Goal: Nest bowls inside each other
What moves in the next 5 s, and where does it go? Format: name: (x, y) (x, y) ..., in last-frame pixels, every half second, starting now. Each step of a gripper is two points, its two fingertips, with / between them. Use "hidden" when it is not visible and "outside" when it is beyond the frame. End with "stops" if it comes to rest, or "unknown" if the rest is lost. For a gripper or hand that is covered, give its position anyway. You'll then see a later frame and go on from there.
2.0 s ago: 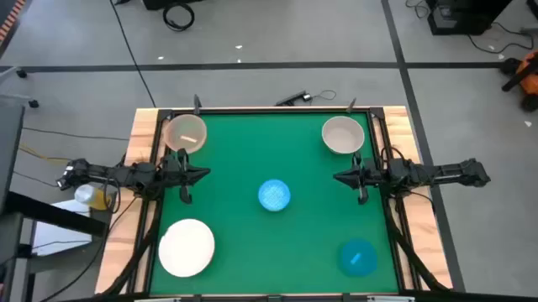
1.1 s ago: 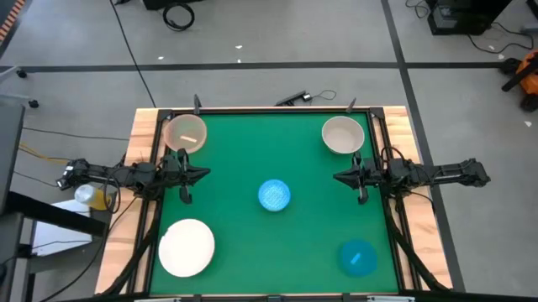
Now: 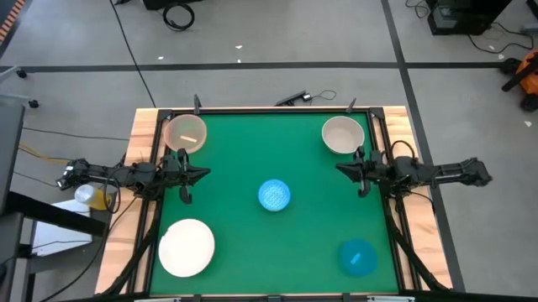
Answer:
small white bowl: (343, 135) (343, 135) (343, 135) (343, 135) (342, 139) (298, 133) (274, 138) (244, 166) (242, 164) (237, 177) (224, 190)
robot's left gripper: (210, 171)/(210, 171) (209, 169)/(209, 169) (210, 167)/(210, 169) (210, 165)/(212, 169) (211, 169)/(212, 174) (216, 170)/(217, 174) (213, 164)/(214, 168) (216, 177)/(216, 182) (215, 172)/(216, 177) (204, 145)/(207, 150) (208, 145)/(212, 150)
robot's right gripper: (335, 167)/(335, 166) (333, 147)/(334, 147) (318, 139)/(323, 134) (322, 150)/(330, 145) (324, 154)/(325, 153) (286, 151)/(286, 151) (264, 159)/(264, 159) (245, 187)/(245, 186) (245, 185)/(245, 185) (239, 205)/(239, 205) (231, 212)/(230, 212)

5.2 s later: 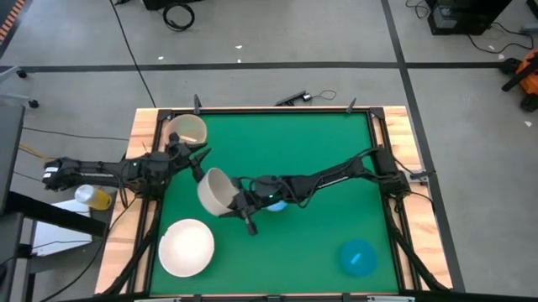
small white bowl: (218, 192) (194, 217) (188, 234) (187, 242) (187, 242) (186, 244) stops
robot's left gripper: (208, 144)/(211, 149) (206, 143)/(210, 147) (205, 148)/(209, 152) (208, 148)/(211, 153) (209, 152)/(212, 156) (209, 152)/(212, 156) (209, 153)/(211, 157) (200, 151)/(203, 154) (200, 143)/(204, 146) (197, 144)/(201, 147) (200, 146)/(200, 146)
robot's right gripper: (219, 217)/(218, 217) (201, 243)/(201, 243) (196, 263)/(196, 263) (207, 273)/(207, 273) (205, 270)/(204, 270) (200, 262)/(197, 258) (201, 259)/(195, 248) (206, 202)/(209, 191) (219, 161)/(223, 152) (225, 145)/(232, 139) (228, 145)/(233, 140)

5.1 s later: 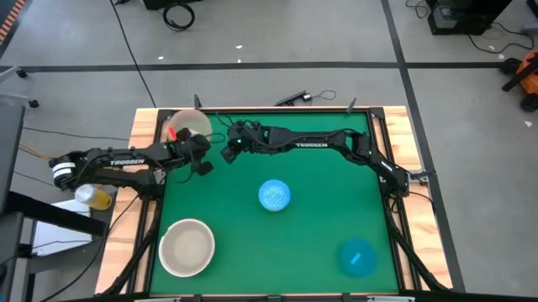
translucent pink bowl: (189, 131) (206, 136) (223, 141) (221, 174) (203, 221) (189, 244) stops
light blue patterned bowl: (274, 195) (274, 195) (274, 195) (274, 195) (274, 195) (274, 195) hidden hidden (274, 195) (269, 197) (246, 200)
robot's left gripper: (205, 148)/(205, 148) (218, 162)/(218, 162) (223, 166)/(224, 170) (206, 157)/(211, 172) (184, 148)/(188, 159) (183, 147)/(187, 157) (188, 159)/(193, 168) (197, 183)/(201, 191) (204, 212)/(203, 222) (202, 223)/(202, 233) (202, 220)/(201, 229)
robot's right gripper: (228, 141)/(234, 137) (225, 138)/(231, 133) (235, 137)/(236, 137) (246, 147)/(246, 147) (205, 208)/(205, 208) (199, 219)/(200, 215) (207, 211)/(210, 200) (260, 197)/(265, 186) (277, 183)/(282, 174) (271, 189)/(274, 184) (256, 184)/(256, 184)

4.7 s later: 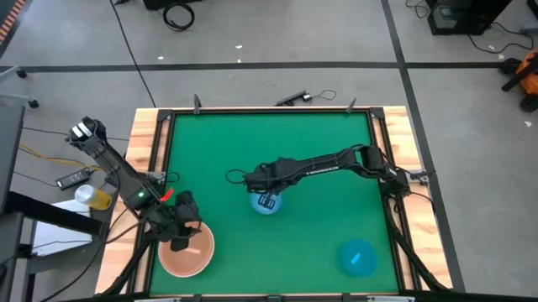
light blue patterned bowl: (266, 198) (233, 202) (203, 213) (199, 231) (195, 235) (191, 239) stops
translucent blue bowl: (357, 258) (357, 258) (357, 258) (357, 258) (357, 258) (357, 258) (357, 258) (357, 258) (357, 258) (364, 257) (348, 247)
robot's left gripper: (201, 222)/(201, 232) (199, 213)/(199, 222) (192, 187)/(193, 196) (192, 176)/(195, 185) (192, 174)/(194, 183) (192, 178)/(194, 187) (199, 186)/(202, 194) (210, 194)/(211, 203) stops
robot's right gripper: (272, 185)/(273, 184) (239, 187)/(239, 186) (203, 198)/(204, 198) (200, 212)/(200, 212) (196, 218)/(196, 213) (209, 204)/(213, 190) (260, 197)/(268, 186) (316, 239)/(325, 229) (345, 261)/(357, 253) (343, 264)/(350, 259) (339, 261)/(340, 260)

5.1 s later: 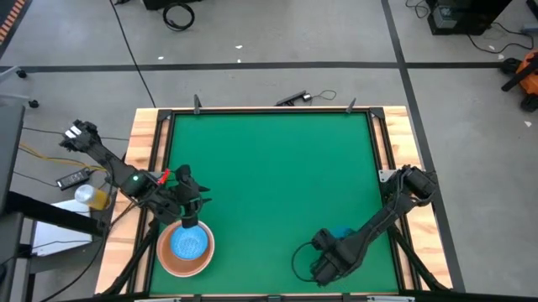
translucent blue bowl: (344, 244) (264, 213) (212, 220) (192, 232) (190, 240) stops
robot's left gripper: (210, 190)/(212, 199) (203, 180)/(204, 189) (199, 175)/(201, 184) (199, 175)/(201, 184) (199, 179)/(201, 188) (202, 187)/(204, 196) (222, 193)/(221, 202) (196, 159)/(197, 167) (201, 167)/(201, 175) (207, 170)/(207, 178) (207, 175)/(206, 184)
robot's right gripper: (332, 256)/(333, 255) (254, 227)/(254, 226) (201, 231)/(201, 231) (199, 249)/(199, 245) (206, 247)/(206, 232) (239, 214)/(242, 202) (275, 186)/(279, 176) (318, 160)/(318, 159) (327, 167)/(327, 167) (334, 169)/(334, 169) (337, 172)/(337, 172)

